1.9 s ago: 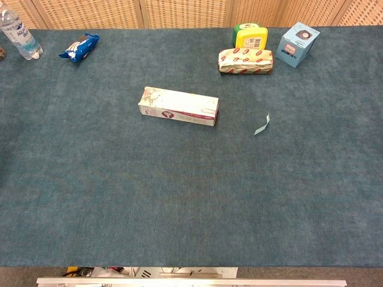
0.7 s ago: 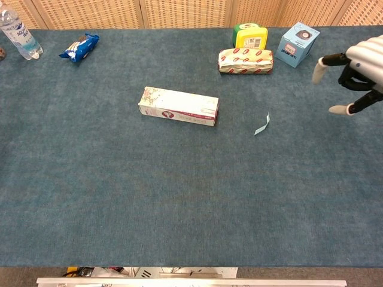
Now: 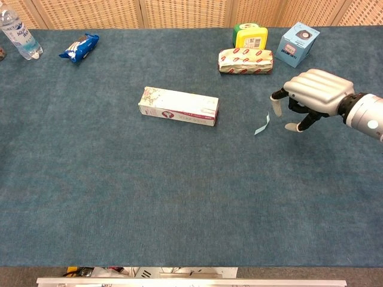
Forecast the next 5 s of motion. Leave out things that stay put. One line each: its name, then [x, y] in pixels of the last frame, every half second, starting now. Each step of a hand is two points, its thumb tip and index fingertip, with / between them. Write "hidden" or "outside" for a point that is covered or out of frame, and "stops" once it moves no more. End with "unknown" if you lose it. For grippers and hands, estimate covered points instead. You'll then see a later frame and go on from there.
light blue sticky label: [264, 126] [264, 126] [263, 126] [257, 117] [239, 101] [204, 101] [185, 102] [178, 99] [178, 102] [182, 103] [183, 103]
right robot hand: [286, 126]/[279, 115] [272, 130]/[266, 122] [263, 130]/[260, 126] [255, 122]/[254, 118] [236, 105]/[237, 102] [202, 105]/[203, 101] [184, 105]/[185, 101] [178, 101]/[178, 98] [177, 104]/[178, 100] [177, 107]/[178, 100] [183, 100]/[181, 88]

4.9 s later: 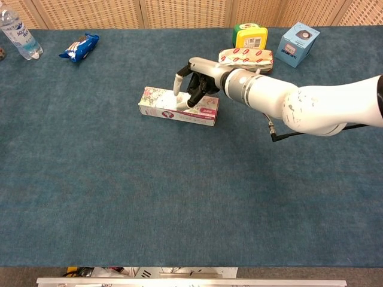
right robot hand: [177, 106]/[176, 94] [204, 74]/[200, 62] [246, 44]/[238, 32] [332, 23]/[322, 14] [336, 20]/[326, 12] [338, 23]/[329, 15] [343, 24]/[334, 16] [348, 24]/[339, 17] [354, 23]/[345, 16] [359, 21]/[349, 14] [361, 21]/[352, 13]
left robot hand: outside outside outside [23, 81]/[48, 33] [83, 84]/[117, 57] [131, 95]/[165, 76] [150, 103]/[182, 88] [160, 110]/[191, 96] [161, 112]/[190, 100] [164, 112]/[191, 102] [165, 113]/[193, 102]

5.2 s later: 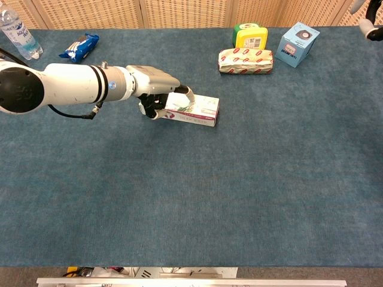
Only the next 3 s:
right robot hand: [361, 21]/[352, 13] [362, 21]/[353, 13] [363, 23]/[353, 14] [367, 21]/[357, 12] [378, 16]/[372, 7] outside outside
left robot hand: [165, 112]/[193, 102] [167, 113]/[194, 102] [163, 111]/[192, 99] [162, 111]/[190, 99] [146, 95]/[174, 76] [89, 81]/[109, 48] outside

